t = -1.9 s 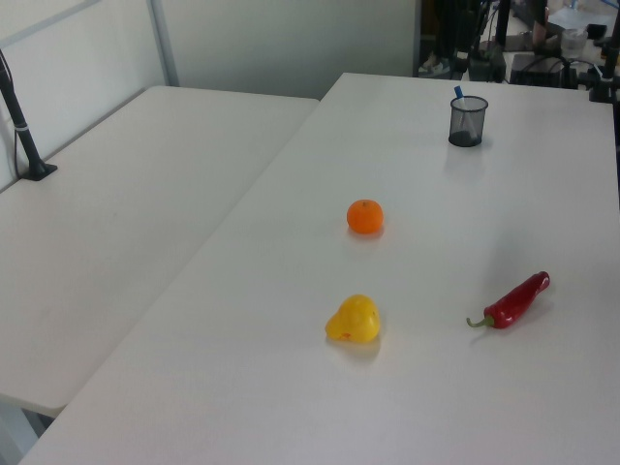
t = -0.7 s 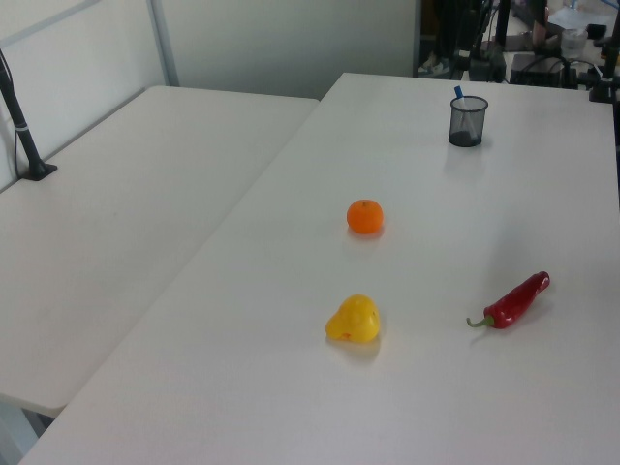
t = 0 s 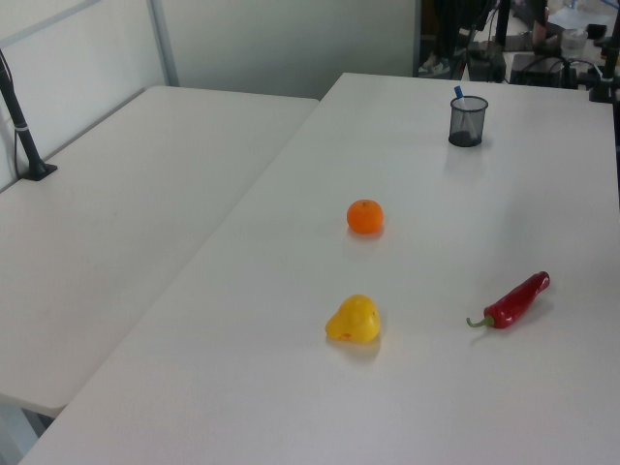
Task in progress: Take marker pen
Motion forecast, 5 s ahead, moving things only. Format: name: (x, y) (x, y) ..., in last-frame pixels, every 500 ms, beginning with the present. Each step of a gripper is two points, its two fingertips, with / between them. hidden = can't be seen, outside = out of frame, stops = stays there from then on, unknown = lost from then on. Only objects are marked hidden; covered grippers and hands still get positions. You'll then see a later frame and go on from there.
blue and white marker pen: (467, 113) (467, 113) (467, 113) (467, 113) (467, 113) (467, 113) (467, 113) (469, 112) (471, 103) (473, 65) (466, 40)
gripper: (476, 30)/(461, 46) (482, 12)/(462, 27) (480, 12)/(460, 24) (476, 31)/(459, 42) (469, 50)/(452, 61) (461, 69)/(447, 79) (459, 82)/(446, 91) (459, 88)/(449, 96) (457, 85)/(453, 89) (460, 37)/(455, 41) (455, 7)/(450, 10)

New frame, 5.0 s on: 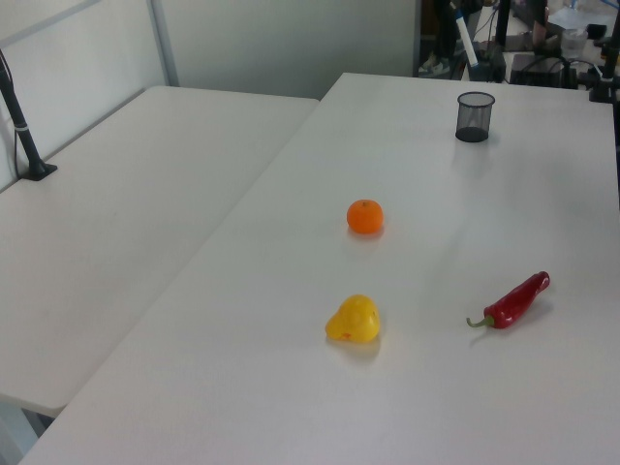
blue and white marker pen: (466, 39) (448, 89) (442, 140) (439, 184) (431, 204) (428, 214) (425, 224) (424, 227) stops
gripper: (454, 8)/(449, 11) (426, 62)/(422, 65) (415, 120)/(411, 122) (411, 168)/(408, 171) (403, 189)/(400, 192) (398, 201)/(395, 204) (400, 197)/(394, 208) (401, 181)/(390, 199) (429, 132)/(418, 147) (481, 71)/(467, 85) (498, 54)/(482, 67)

